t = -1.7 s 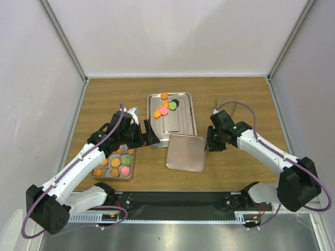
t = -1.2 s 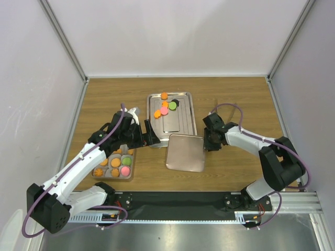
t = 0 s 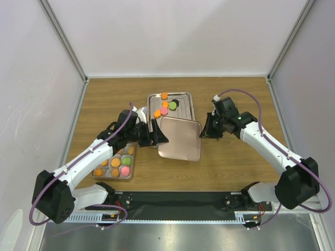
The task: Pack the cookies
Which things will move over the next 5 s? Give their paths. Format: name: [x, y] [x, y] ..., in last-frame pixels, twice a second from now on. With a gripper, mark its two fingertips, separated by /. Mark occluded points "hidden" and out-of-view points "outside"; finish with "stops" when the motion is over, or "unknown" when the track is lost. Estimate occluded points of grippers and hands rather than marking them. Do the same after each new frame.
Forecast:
rose-gold square tin lid: [180, 139] [175, 140] [169, 134] [165, 135] [163, 134] [163, 134] [165, 132] [163, 122] [143, 116] [128, 126] [129, 129]
robot's left gripper: [156, 144]/[168, 141] [164, 136]/[166, 135] [157, 126]/[159, 125] [151, 134]/[152, 132] [151, 134]/[152, 132] [153, 134]/[154, 132] [147, 135]/[157, 117] [115, 116]/[126, 101] [89, 140]/[105, 126] [83, 156]/[97, 141] [89, 165]/[98, 147]
robot's right gripper: [201, 136]/[201, 136] [191, 137]/[196, 138] [181, 131]/[196, 125] [168, 154]/[181, 136] [162, 151]/[172, 134] [162, 145]/[167, 135] [163, 136]/[164, 135] [163, 122]/[165, 121] [144, 109]/[145, 109] [127, 123]/[128, 123] [134, 122]/[134, 122]

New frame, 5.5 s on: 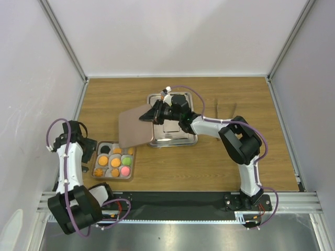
rose-gold square tin lid: [136, 126] [144, 121] [144, 120] [146, 121] [145, 122] [144, 127] [144, 132] [146, 136] [148, 139] [142, 146] [136, 153]
square tin of cookies: [114, 161] [114, 161] [118, 161] [125, 162] [130, 164] [131, 164] [132, 164] [134, 164] [136, 165] stops
robot's left gripper: [87, 169]/[93, 151] [85, 166]/[90, 150] [95, 170]/[98, 155] [102, 169]/[106, 154] [107, 172]/[110, 158] [104, 174]/[110, 161] [98, 164]/[105, 157] [105, 165]/[108, 163] [114, 165]/[114, 165] [114, 167]/[117, 166] [95, 150]/[108, 140]
robot's right gripper: [140, 118]/[141, 119] [149, 114]/[149, 115] [149, 113]/[150, 113] [150, 114]/[150, 114] [149, 115]/[149, 116] [147, 119]/[148, 120] [148, 124]/[149, 125] [149, 131]/[150, 131] [152, 132]/[153, 133] [148, 134]/[149, 135] [140, 144]/[141, 145]

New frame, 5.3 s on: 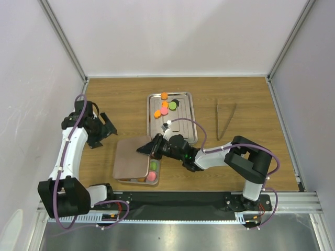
rose-gold square tin lid: [132, 157] [134, 159] [136, 161] [137, 162] [138, 162] [138, 163] [138, 163] [138, 163] [140, 164] stops
robot's left gripper: [102, 145]/[116, 134] [109, 147]/[123, 136] [111, 149]/[125, 139] [113, 153]/[127, 143] [114, 154]/[128, 144] [118, 153]/[132, 145] [119, 154]/[134, 146] [119, 159]/[134, 150] [121, 163]/[136, 155] [122, 166]/[137, 158] [122, 167]/[136, 158]
robot's right gripper: [137, 150]/[138, 150] [140, 151]/[140, 152] [142, 153]/[142, 153] [146, 154]/[148, 156] [154, 152]/[155, 154] [160, 154]/[162, 156] [161, 154]/[164, 156] [156, 154]/[163, 157] [154, 158]/[162, 161] [156, 161]/[162, 163] [156, 169]/[162, 169]

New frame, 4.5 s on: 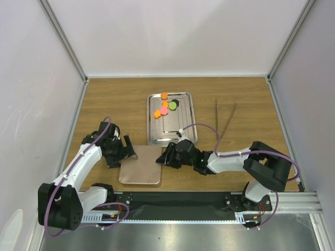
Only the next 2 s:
robot's left gripper: [122, 166]/[137, 158] [122, 167]/[136, 158] [118, 162]/[134, 153] [113, 142]/[130, 134] [110, 129]/[128, 123]
robot's right gripper: [157, 161]/[162, 163] [156, 169]/[162, 170] [159, 167]/[167, 168] [164, 138]/[176, 140] [186, 108]/[199, 112]

